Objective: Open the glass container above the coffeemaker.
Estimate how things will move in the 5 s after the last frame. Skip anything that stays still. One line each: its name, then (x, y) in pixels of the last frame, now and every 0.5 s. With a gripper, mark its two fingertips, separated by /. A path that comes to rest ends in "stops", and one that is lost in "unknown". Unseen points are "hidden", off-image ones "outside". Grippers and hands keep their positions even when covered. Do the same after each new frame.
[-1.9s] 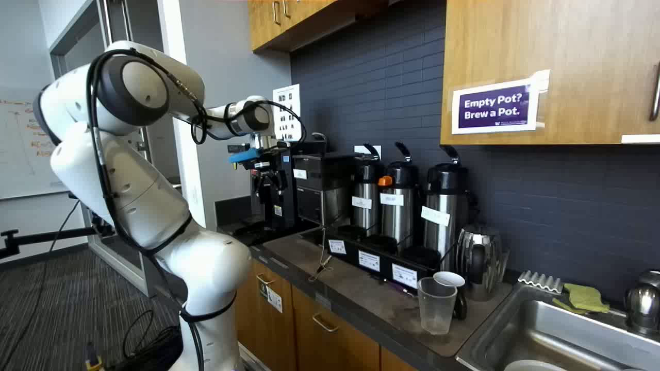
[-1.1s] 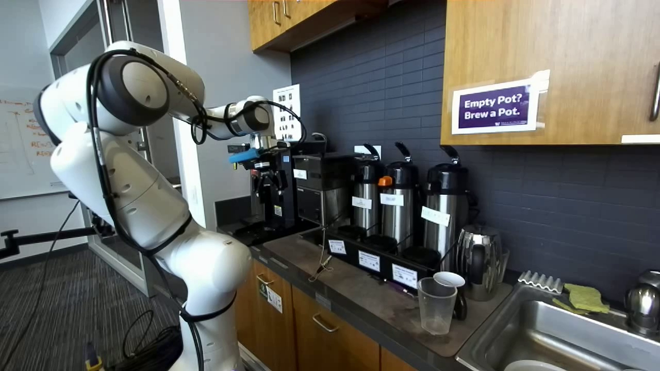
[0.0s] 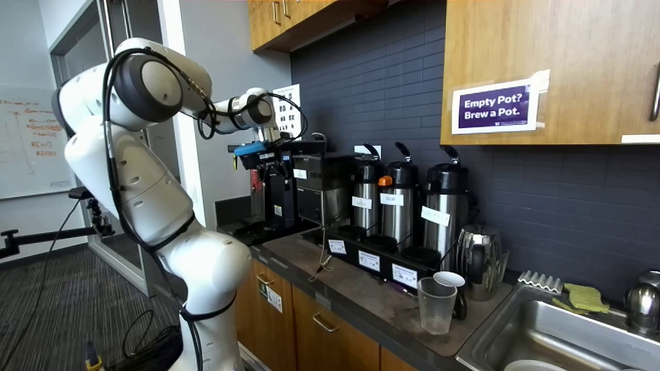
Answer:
gripper: (288, 192)/(271, 193) (292, 170)/(275, 173) (296, 157)/(279, 160) (300, 152)/(283, 155) (302, 149)/(285, 152) (304, 149)/(288, 152) (315, 150)/(298, 154) (326, 148)/(309, 150) (328, 148)/(311, 149) (330, 152)/(313, 152) (331, 155)/(314, 155)

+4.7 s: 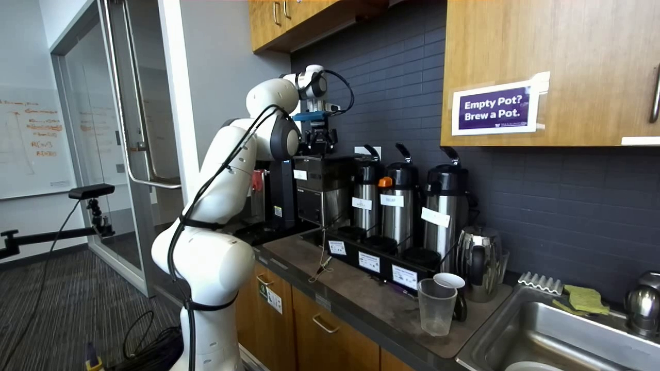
gripper: (331, 154)/(314, 154) (330, 156)/(315, 156) (326, 157)/(318, 157) (326, 156)/(318, 156) (325, 152)/(317, 154) (324, 149)/(317, 151) (322, 146)/(316, 150) (320, 143)/(314, 148) (319, 141)/(313, 147) stops

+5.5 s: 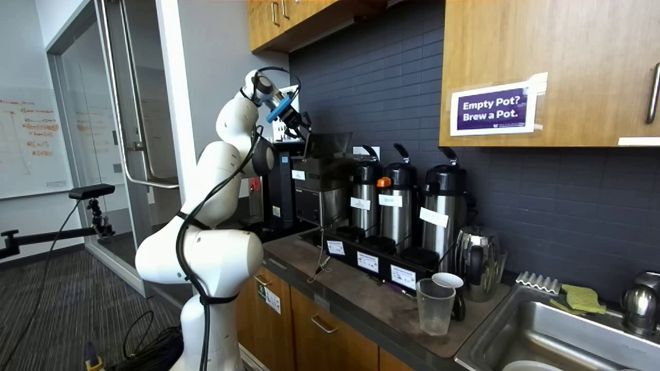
gripper: (313, 135)/(307, 141) (284, 141)/(277, 144) (283, 138)/(276, 141) (284, 137)/(277, 140) (279, 130)/(270, 132) (275, 131)/(267, 133) (276, 138)/(268, 140) (271, 137)/(263, 139) (275, 136)/(268, 140) (275, 134)/(269, 138) (267, 130)/(261, 136)

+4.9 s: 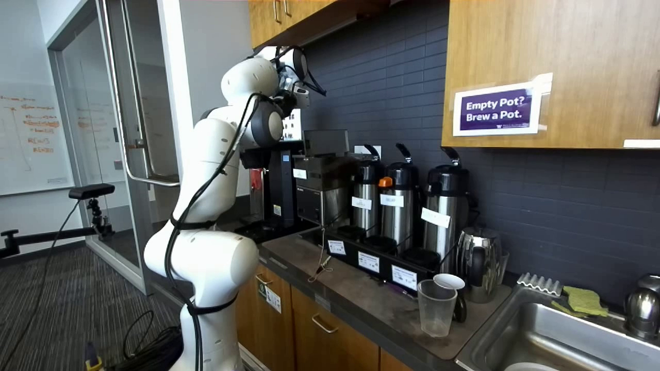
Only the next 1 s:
gripper: (270, 131)/(264, 136) (256, 126)/(250, 132) (243, 138)/(239, 145)

